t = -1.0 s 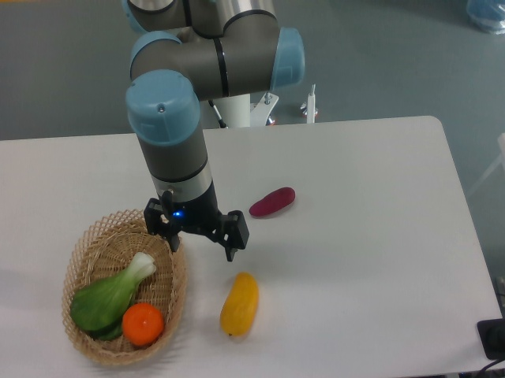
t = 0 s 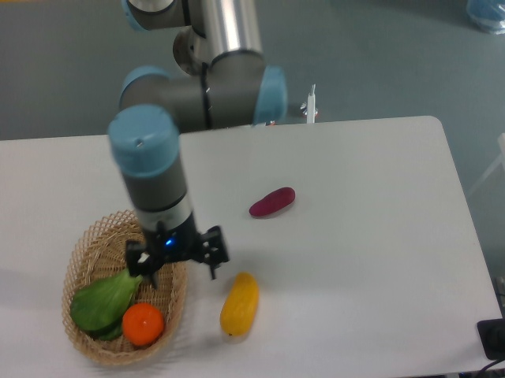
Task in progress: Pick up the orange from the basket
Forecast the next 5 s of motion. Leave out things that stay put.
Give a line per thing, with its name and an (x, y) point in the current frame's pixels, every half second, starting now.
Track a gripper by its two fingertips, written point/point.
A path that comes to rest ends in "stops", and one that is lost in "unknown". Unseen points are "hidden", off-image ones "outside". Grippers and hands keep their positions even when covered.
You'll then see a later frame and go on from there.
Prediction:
orange: (143, 324) (143, 324) (143, 324) (142, 325) (140, 328) (135, 328) (133, 318) (188, 288) (276, 248) (300, 222) (301, 218)
gripper: (211, 280)/(158, 291) (158, 301)/(110, 316) (158, 311)/(111, 326) (160, 315)/(114, 330) (156, 319)/(120, 331) (151, 319)/(117, 329) (145, 311)/(108, 319) (204, 282)/(166, 285) (304, 245)/(266, 241) (319, 220)/(283, 212) (318, 220)/(282, 212)

